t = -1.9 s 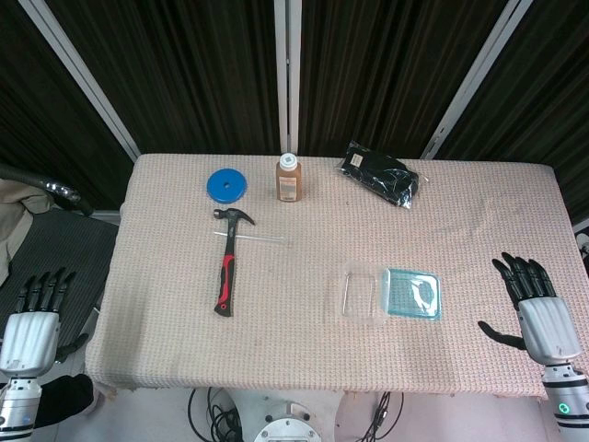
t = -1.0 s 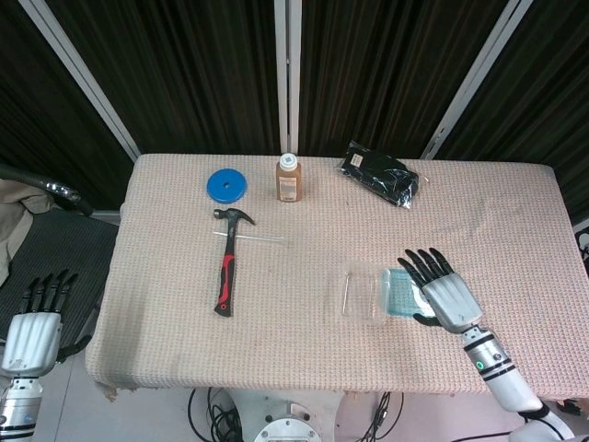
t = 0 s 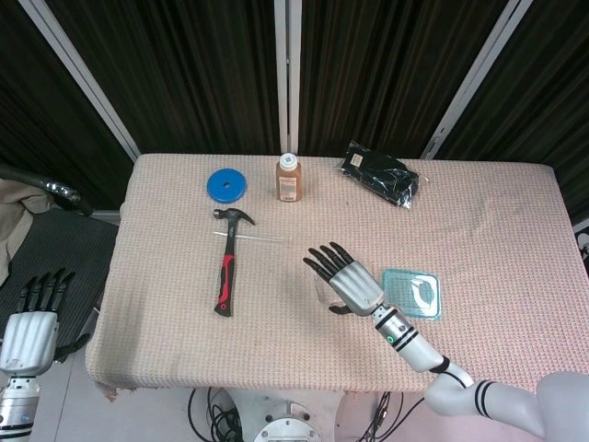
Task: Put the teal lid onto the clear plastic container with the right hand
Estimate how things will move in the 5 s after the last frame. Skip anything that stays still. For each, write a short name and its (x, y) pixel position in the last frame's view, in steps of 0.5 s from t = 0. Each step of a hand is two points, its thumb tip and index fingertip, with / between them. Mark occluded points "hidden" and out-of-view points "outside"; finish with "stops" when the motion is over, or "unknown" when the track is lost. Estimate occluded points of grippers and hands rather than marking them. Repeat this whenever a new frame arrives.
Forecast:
teal lid: (411, 294) (410, 293) (409, 288) (407, 274) (404, 274) (403, 274) (405, 272) (407, 272) (376, 277) (347, 284) (341, 284)
right robot hand: (329, 308)/(304, 259) (404, 321)/(392, 264) (422, 313)/(413, 257) (424, 294)/(416, 239) (415, 301)/(396, 248) (409, 299)/(385, 250) (408, 295)/(390, 249) (407, 297)/(392, 249) (378, 302)/(360, 255) (350, 310)/(331, 263) (343, 308)/(324, 263)

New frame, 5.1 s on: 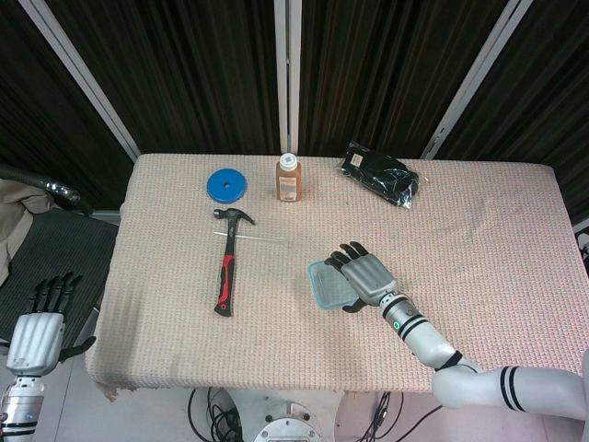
teal lid: (341, 284) (340, 282) (338, 282) (338, 282) (338, 282) (338, 281) (337, 280) (338, 278) (334, 274) (336, 276) (339, 278)
right robot hand: (342, 308)/(324, 262) (342, 307)/(325, 262) (339, 307)/(320, 256) (342, 312)/(318, 258) (343, 324)/(313, 272) (343, 335)/(311, 285) (343, 340)/(310, 290) (338, 321)/(306, 270) (330, 315)/(300, 265) (332, 317)/(303, 266) (375, 314)/(358, 257)

